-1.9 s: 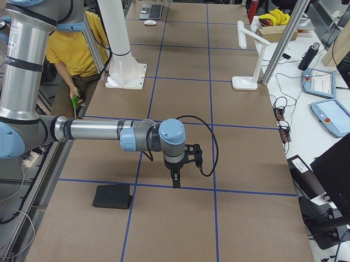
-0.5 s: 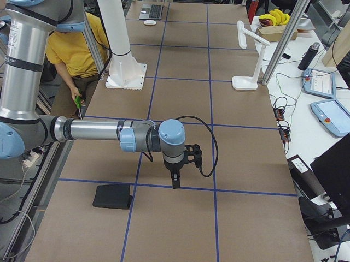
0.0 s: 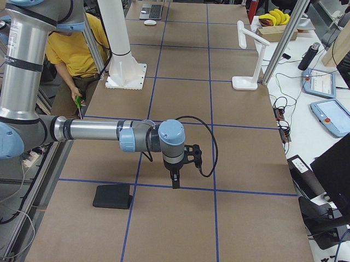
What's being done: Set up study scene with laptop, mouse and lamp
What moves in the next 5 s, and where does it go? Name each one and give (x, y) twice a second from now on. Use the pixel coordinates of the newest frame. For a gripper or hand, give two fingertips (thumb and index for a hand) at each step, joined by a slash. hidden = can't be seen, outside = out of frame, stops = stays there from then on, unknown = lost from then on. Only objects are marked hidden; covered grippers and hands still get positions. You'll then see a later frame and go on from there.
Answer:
grey laptop: (154, 10) (154, 10) (154, 10) (154, 10) (154, 10) (154, 9) (160, 7) (172, 6) (183, 9) (192, 15) (196, 25)
hand on the right: outside outside outside outside outside outside (92, 79)/(94, 81) (84, 91)/(86, 96) (81, 97)/(83, 103) stops

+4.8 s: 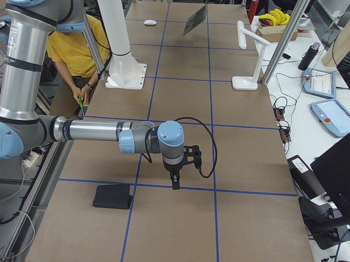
grey laptop: (196, 18) (195, 32) (197, 44) (200, 54) (203, 59) stops
green-handled stick: (82, 108) (82, 108) (82, 108) (82, 109) (79, 109) stops
robot's left gripper: outside (207, 7)/(208, 7) (208, 22)/(209, 22) (214, 34)/(214, 34) (218, 42)/(219, 42) (220, 45)/(220, 45) (219, 47)/(220, 47) (216, 47)/(222, 47) (215, 34)/(228, 34) (209, 16)/(220, 16) (204, 5)/(211, 7)

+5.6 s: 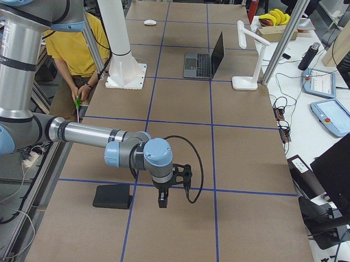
robot's left gripper: outside/(202, 0) outside outside outside stops
robot's right gripper: (167, 183)/(165, 204) (152, 196)/(146, 218) (142, 199)/(127, 216) (132, 201)/(112, 210) (130, 200)/(109, 201) (126, 202)/(106, 200) (128, 198)/(111, 196) (130, 205)/(115, 203) (129, 203)/(115, 201) (130, 201)/(117, 199) (125, 205)/(115, 204)

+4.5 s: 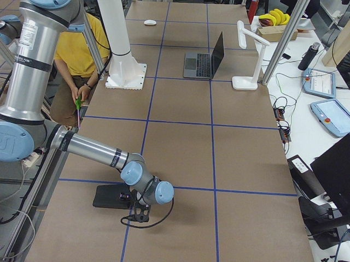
black mouse pad: (112, 196) (112, 197) (111, 197) (113, 196) (116, 194) (133, 182) (159, 165) (180, 148) (185, 126) (190, 105) (193, 94)
robot's right gripper: (130, 201)/(117, 199) (125, 205)/(115, 204) (123, 208)/(114, 207) (123, 207)/(115, 207) (125, 202)/(125, 202) (137, 190)/(137, 190) (166, 168)/(165, 168) (187, 144)/(187, 144) (198, 122)/(198, 122) (195, 99)/(195, 99) (184, 80)/(184, 80)

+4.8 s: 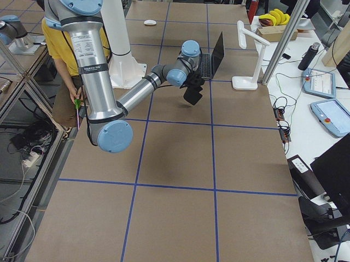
black mouse pad: (193, 94) (194, 94) (194, 95) (195, 95) (197, 94) (199, 93) (201, 93) stops
hand on the left: (77, 97)/(75, 103) (77, 97)/(74, 103) (76, 97)/(74, 102) (74, 91)/(71, 95) (68, 70)/(64, 70) (62, 49)/(57, 45) (58, 34)/(52, 28) (58, 33)/(52, 27) (58, 32)/(51, 26) outside outside
robot's right gripper: (190, 86)/(190, 86) (184, 82)/(184, 82) (194, 87)/(194, 87) (205, 90)/(205, 90) (209, 86)/(209, 86) (207, 85)/(207, 85) (209, 89)/(209, 89) (210, 91)/(210, 91) (216, 88)/(206, 91) (216, 91)/(206, 99) (213, 105)/(207, 116)

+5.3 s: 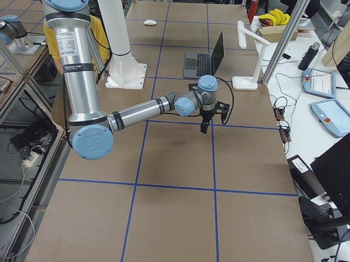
robot's left gripper: (192, 0)/(190, 3) (182, 10)/(181, 13) (169, 15)/(167, 19) (161, 16)/(159, 21) (157, 17)/(155, 22) (155, 18)/(153, 23) (153, 21)/(151, 26) (152, 22)/(150, 27) (152, 24)/(150, 29) stops
robot's right gripper: (209, 120)/(205, 133) (196, 147)/(195, 162) (181, 161)/(180, 178) stops

